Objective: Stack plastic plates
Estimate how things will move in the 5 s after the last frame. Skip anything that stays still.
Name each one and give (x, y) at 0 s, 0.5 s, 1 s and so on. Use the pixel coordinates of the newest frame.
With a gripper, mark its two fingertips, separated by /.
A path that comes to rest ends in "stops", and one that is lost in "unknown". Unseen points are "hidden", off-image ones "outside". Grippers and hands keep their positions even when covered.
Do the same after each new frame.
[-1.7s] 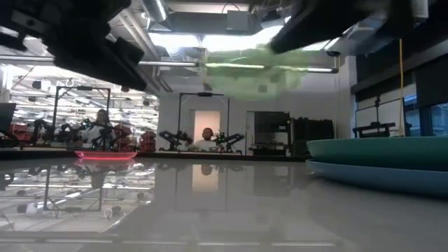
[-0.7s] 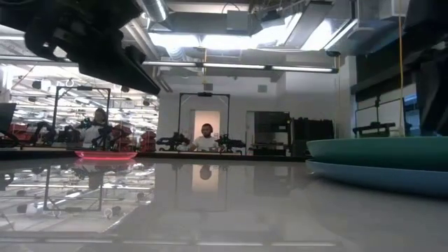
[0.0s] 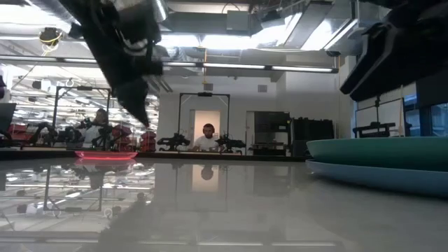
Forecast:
translucent pink plate: (106, 155) (106, 155) (106, 155) (111, 155) (147, 148) (180, 133) (198, 117) (216, 100) (256, 87) (310, 77) (399, 94)
robot's left gripper: (147, 124)/(148, 125) (115, 144)/(117, 146) (113, 154)/(115, 156) (114, 158)/(114, 158) (143, 141)/(143, 141) (176, 106)/(176, 106) (175, 91)/(175, 91) (179, 79)/(179, 79) (184, 76)/(182, 76) (176, 62)/(163, 58) (172, 73)/(162, 70)
robot's right gripper: (353, 91)/(344, 86) (344, 96)/(336, 89) (345, 96)/(336, 89) (347, 98)/(338, 90) (353, 100)/(341, 94) (328, 90)/(317, 88) (278, 47)/(269, 48) (261, 59)/(253, 59) (256, 58)/(256, 58) (302, 33)/(302, 33) (446, 47)/(446, 47)

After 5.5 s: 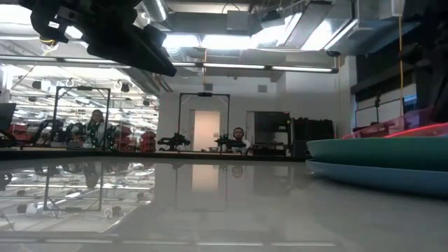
translucent green plate: hidden hidden hidden hidden hidden hidden (40, 124) (91, 117) (142, 111) (158, 128) (160, 143)
robot's left gripper: (173, 73)/(164, 71) (168, 73)/(158, 69) (73, 97)/(57, 89) outside outside outside (64, 109)/(64, 109) (133, 88)/(133, 88) (160, 109)/(160, 109) (168, 115)/(168, 115) (169, 125)/(169, 125)
robot's right gripper: (439, 114)/(438, 114) outside (423, 55)/(388, 63) (420, 51)/(385, 60) (412, 47)/(379, 56) (400, 45)/(372, 51) (379, 38)/(351, 43) (307, 38)/(279, 26) (249, 64)/(231, 38) (228, 97)/(212, 65) (231, 94)/(216, 62)

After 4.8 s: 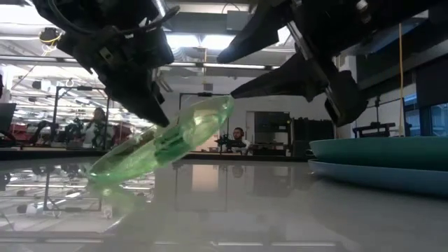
translucent green plate: (162, 141) (158, 144) (159, 134) (161, 103) (208, 56) (311, 53) (400, 102) hidden hidden hidden hidden
robot's left gripper: (166, 123)/(166, 123) (169, 127)/(169, 127) (174, 123)/(174, 123) (176, 122)/(174, 120) (159, 86)/(156, 83) (153, 78)/(150, 75) (154, 78)/(152, 75) (153, 78)/(151, 75) (164, 71)/(159, 68) (150, 55)/(147, 53) (134, 60)/(132, 58)
robot's right gripper: (230, 87)/(218, 56) (243, 124)/(223, 93) (236, 122)/(219, 95) (226, 106)/(225, 105) (249, 52)/(248, 50) outside outside outside (408, 46)/(384, 48) (357, 41)/(344, 49) (350, 47)/(349, 47)

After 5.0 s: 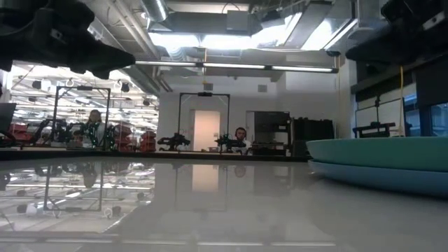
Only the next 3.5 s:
robot's left gripper: (134, 60)/(132, 58) (124, 64)/(122, 62) (111, 43)/(110, 42) (115, 61)/(115, 60) stops
robot's right gripper: (350, 47)/(349, 47) (355, 67)/(354, 68) stops

